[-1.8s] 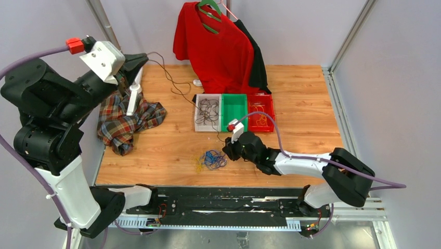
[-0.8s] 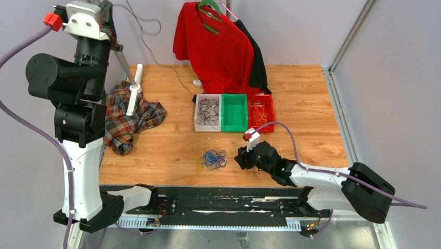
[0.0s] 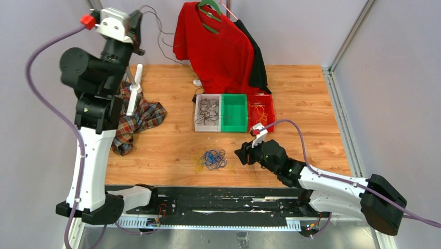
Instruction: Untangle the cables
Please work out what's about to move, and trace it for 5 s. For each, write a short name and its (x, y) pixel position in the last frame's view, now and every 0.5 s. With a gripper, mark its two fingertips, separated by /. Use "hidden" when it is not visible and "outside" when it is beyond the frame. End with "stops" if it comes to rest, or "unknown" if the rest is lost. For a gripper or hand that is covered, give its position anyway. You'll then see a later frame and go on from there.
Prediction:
brown cable: (169, 47) (187, 75) (201, 79) (212, 87) (209, 108) (208, 110) (208, 112) (207, 114) stops
robot's left gripper: (140, 11)/(140, 11) (181, 37)/(181, 37) (188, 40)/(188, 40) (199, 45)/(199, 46) (201, 52)/(201, 52) (196, 46)/(196, 46) (206, 73)/(206, 73) (207, 93)/(207, 93) (208, 107)/(208, 107) (208, 87)/(215, 102) (206, 93)/(211, 109)
robot's right gripper: (236, 150)/(243, 145) (241, 142)/(249, 139) (244, 139)/(252, 136) (245, 139)/(253, 136) (248, 141)/(256, 138) (248, 141)/(256, 138) (249, 142)/(256, 140) (250, 141)/(258, 139) (252, 141)/(260, 139) stops

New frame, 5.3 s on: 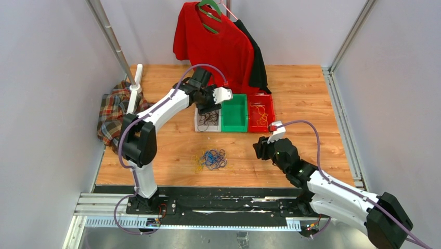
yellow cable: (201, 163) (201, 163) (201, 163) (201, 163) (200, 161) (203, 157) (205, 151) (199, 144) (203, 138) (199, 142) (200, 144)
robot's left gripper: (206, 100)/(208, 111) (203, 97)/(208, 117) (206, 139)/(211, 150) (211, 141)/(214, 146) (212, 146)/(212, 146) (210, 130)/(210, 130) (205, 126)/(205, 126) (204, 121)/(204, 121) (199, 113)/(199, 113) (195, 108)/(195, 108) (198, 117)/(198, 117)
robot's right gripper: (254, 144)/(262, 141) (244, 141)/(252, 137) (241, 138)/(248, 135) (242, 136)/(249, 133) (244, 135)/(249, 133) (234, 133)/(243, 128) (208, 134)/(218, 124) (198, 133)/(208, 124) (209, 137)/(217, 132) (220, 133)/(233, 125) (202, 119)/(210, 107)

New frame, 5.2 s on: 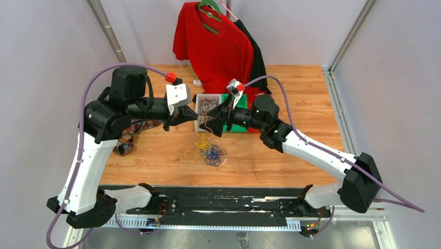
yellow cable: (201, 144) (194, 148) (189, 151) (188, 147) (192, 137) (198, 124) (206, 122) (208, 125) (204, 117) (197, 112) (202, 129)
robot's left gripper: (198, 117)/(198, 117) (197, 118)/(197, 118) (197, 117)/(197, 117) (197, 117)/(197, 117) (201, 111)/(201, 111) (202, 103)/(202, 103) (200, 96)/(200, 96) (195, 91)/(195, 91) (192, 86)/(192, 86) (185, 73)/(185, 73) (192, 89)/(192, 89)
robot's right gripper: (199, 126)/(206, 114) (195, 140)/(198, 126) (190, 138)/(192, 124) (189, 132)/(190, 122) (182, 126)/(185, 116) (188, 133)/(193, 127) (202, 138)/(209, 130) (217, 133)/(228, 124) (219, 139)/(230, 130) (228, 149)/(239, 141) (206, 114)/(217, 99)

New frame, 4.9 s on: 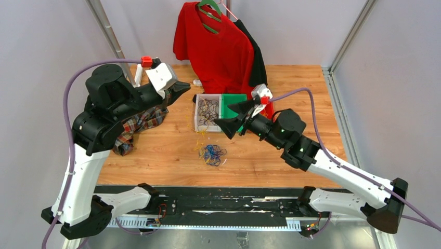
yellow cable: (203, 131) (201, 124) (199, 118) (197, 112) (197, 106) (197, 102) (202, 108) (205, 110) (217, 110) (229, 110) (258, 116)
robot's left gripper: (190, 86)/(190, 86) (192, 90)/(192, 90) (192, 87)/(192, 87) (188, 79)/(188, 79) (181, 68)/(181, 68) (187, 75)/(187, 75) (191, 85)/(191, 85) (191, 86)/(191, 86) (192, 88)/(192, 88) (229, 91)/(229, 91) (263, 88)/(263, 88)
robot's right gripper: (214, 119)/(226, 106) (188, 123)/(197, 108) (179, 137)/(184, 126) (188, 140)/(191, 136) (206, 142)/(207, 141) (215, 139)/(216, 138) (241, 121)/(242, 120) (249, 100)/(258, 98) (253, 93)/(266, 91) (264, 97)/(280, 94) (290, 110)/(308, 114)

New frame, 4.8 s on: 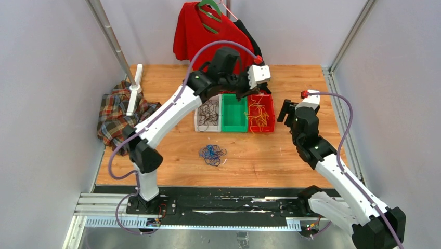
robot's left gripper: (259, 92)/(259, 92) (270, 82)/(270, 82) (266, 83)/(266, 83) (263, 91)/(263, 92) (257, 100)/(261, 114) (253, 89)/(256, 109) (205, 123)/(210, 141) (199, 140)/(204, 150) (204, 146)/(205, 147) (204, 139)/(205, 141) (202, 150)/(206, 153)
robot's right gripper: (284, 107)/(302, 111) (292, 113)/(309, 118) (292, 115)/(307, 120) (291, 116)/(306, 120) (290, 117)/(305, 121) (285, 109)/(298, 113) (263, 111)/(274, 112) (254, 130)/(263, 129) (249, 134)/(255, 133) (240, 136)/(246, 134) (238, 135)/(245, 133)

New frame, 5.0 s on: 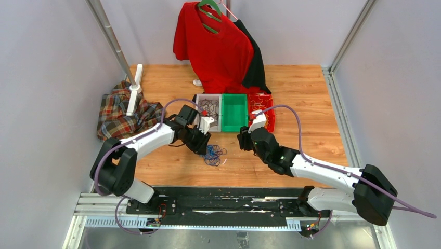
blue cable: (212, 153) (208, 149) (206, 152) (203, 150) (203, 156) (208, 153) (208, 147) (203, 130) (193, 93) (135, 47) (204, 72)
dark purple and blue cable tangle: (213, 155) (210, 153) (205, 155) (202, 154) (201, 163) (207, 164) (207, 165) (206, 153) (213, 156) (214, 160) (218, 159)
robot's left gripper: (203, 150)/(206, 153) (204, 141)/(204, 141) (201, 139)/(202, 139) (203, 136)/(203, 136) (203, 127)/(203, 127) (199, 109)/(199, 109) (197, 96)/(197, 96) (193, 79)/(193, 79) (169, 42)/(169, 42) outside (182, 31)/(182, 31)
robot's right gripper: (238, 135)/(245, 133) (229, 137)/(237, 134) (212, 140)/(221, 132) (201, 144)/(208, 135) (201, 140)/(206, 136) (212, 145)/(219, 140) (204, 142)/(213, 130) (192, 136)/(198, 130) (208, 144)/(213, 140) (218, 152)/(226, 146) (216, 127)/(228, 118)

